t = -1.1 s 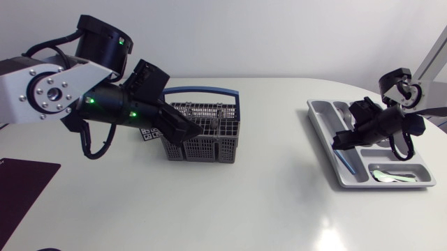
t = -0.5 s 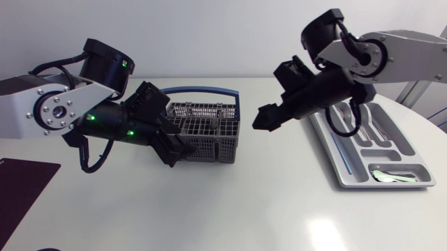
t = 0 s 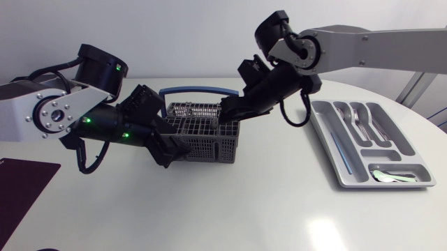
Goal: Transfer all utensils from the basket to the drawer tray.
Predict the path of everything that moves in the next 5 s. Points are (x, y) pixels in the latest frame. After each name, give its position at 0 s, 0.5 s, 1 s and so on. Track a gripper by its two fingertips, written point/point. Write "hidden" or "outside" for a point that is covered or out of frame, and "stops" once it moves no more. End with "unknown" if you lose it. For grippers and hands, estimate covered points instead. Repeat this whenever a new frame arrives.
small metal spoon: (214, 135) (214, 135) (214, 135) (213, 134) (216, 128) (222, 113) (274, 127) (326, 141) (393, 167) (397, 178) hidden
robot's left gripper: (176, 130)/(194, 151) (175, 127)/(193, 147) (178, 127)/(195, 147) (178, 131)/(194, 151) (178, 132)/(195, 152) (178, 133)/(195, 153) (177, 138)/(194, 158) (168, 133)/(185, 156) (152, 135)/(171, 158) (138, 136)/(158, 159) (129, 137)/(150, 157)
robot's right gripper: (218, 124)/(237, 121) (210, 123)/(224, 122) (210, 123)/(218, 123) (210, 125)/(211, 125) (209, 120)/(210, 120) (216, 105)/(216, 105) (223, 97)/(224, 97) (313, 128)/(314, 128) (393, 161)/(393, 161) (401, 172)/(402, 172) (379, 175)/(407, 164)

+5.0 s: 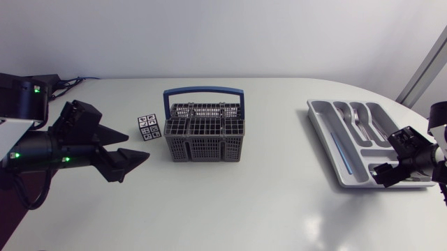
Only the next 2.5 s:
robot's left gripper: (129, 137)/(150, 157) (109, 128)/(135, 140) (83, 126)/(115, 136) (62, 135)/(99, 143) (59, 151)/(97, 155) (54, 152)/(94, 154)
robot's right gripper: (379, 175)/(407, 164) (327, 153)/(358, 138) (327, 132)/(365, 119) (349, 139)/(393, 126) (353, 149)/(398, 141) (352, 155)/(392, 154)

